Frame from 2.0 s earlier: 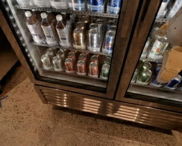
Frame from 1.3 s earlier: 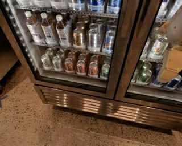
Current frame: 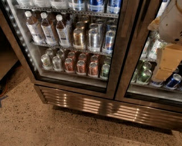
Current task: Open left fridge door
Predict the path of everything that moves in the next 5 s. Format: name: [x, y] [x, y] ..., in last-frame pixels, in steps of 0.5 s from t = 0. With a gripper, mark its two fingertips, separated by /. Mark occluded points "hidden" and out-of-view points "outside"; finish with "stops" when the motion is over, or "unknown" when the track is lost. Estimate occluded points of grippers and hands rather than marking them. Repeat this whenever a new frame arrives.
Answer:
robot gripper: [148, 28]/[152, 79] [155, 28]/[164, 77] [153, 28]/[162, 76] [146, 29]/[157, 78] [134, 32]/[148, 87] [135, 33]/[150, 87] [138, 34]/[157, 86] [140, 33]/[157, 84] [141, 32]/[157, 83] [145, 31]/[156, 81] [151, 32]/[153, 81]

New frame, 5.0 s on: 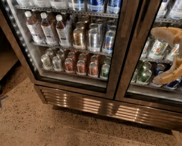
robot gripper: [151, 32]/[153, 81] [152, 26]/[153, 74] [154, 8]/[152, 52] [150, 12]/[149, 54] [144, 19]/[143, 59] [138, 17]/[137, 58] [134, 17]/[136, 57] [133, 17]/[137, 57] [131, 18]/[139, 56] [134, 18]/[138, 56] [135, 17]/[135, 55]

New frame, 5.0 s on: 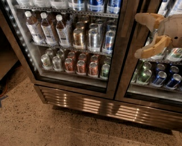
steel-framed glass fridge door: [71, 42] [71, 42] [71, 42] [71, 42] [71, 42] [85, 43] [90, 43] [90, 43] [90, 43] [90, 44] [88, 45]
robot gripper: [135, 17]/[135, 55] [136, 17]/[135, 55] [135, 17]/[135, 55] [136, 16]/[133, 53] [136, 13]/[131, 49] [143, 12]/[132, 48] [145, 11]/[133, 42] [145, 11]/[133, 34] [145, 11]/[132, 26] [136, 17]/[130, 26] [128, 23]/[127, 27]

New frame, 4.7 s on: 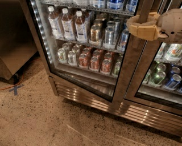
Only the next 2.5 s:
steel-framed glass fridge door: [90, 45] [86, 45] [78, 44] [70, 45] [52, 45] [37, 44]

